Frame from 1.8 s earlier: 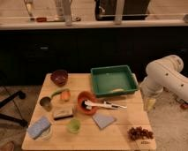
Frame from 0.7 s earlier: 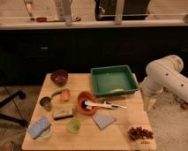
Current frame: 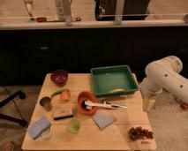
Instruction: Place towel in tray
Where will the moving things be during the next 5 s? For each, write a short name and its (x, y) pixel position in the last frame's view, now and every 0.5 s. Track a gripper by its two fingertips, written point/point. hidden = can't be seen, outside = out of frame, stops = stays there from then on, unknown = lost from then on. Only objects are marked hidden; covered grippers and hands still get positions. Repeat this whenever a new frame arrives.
robot's right gripper: (145, 110)/(140, 88) (139, 113)/(134, 92) (131, 116)/(126, 95) (127, 120)/(122, 98) (123, 123)/(118, 101) (120, 125)/(116, 104) (117, 127)/(113, 105) (113, 128)/(109, 107) (109, 130)/(106, 109) (108, 131)/(105, 111) (108, 132)/(105, 112)

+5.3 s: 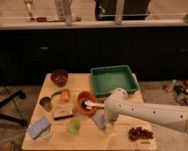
gray folded towel: (104, 121) (104, 121) (104, 121) (103, 122) (103, 124) (103, 125) (102, 123) (102, 117) (100, 109) (99, 102) (99, 97)
robot's right gripper: (108, 132)/(104, 112) (107, 133)/(104, 113) (107, 134)/(103, 114) (107, 134)/(103, 117) (106, 132)/(103, 120) (106, 128)/(105, 125) (106, 125)/(105, 124) (105, 119)/(105, 118) (104, 111)/(103, 110) (102, 103)/(102, 102) (102, 97)/(101, 96)

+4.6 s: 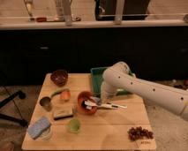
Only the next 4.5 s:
gray folded towel: (99, 100) (99, 96) (99, 91) (100, 87) (101, 83) (102, 81) (104, 79) (105, 78) (107, 78) (107, 78)
robot's right gripper: (102, 102)/(102, 100) (101, 96)/(101, 95) (102, 92)/(102, 91) (103, 88)/(103, 87) (105, 84)/(104, 83) (106, 82)/(105, 81) (107, 81)/(107, 80) (109, 83)/(108, 78) (111, 84)/(109, 76) (111, 83)/(110, 75)

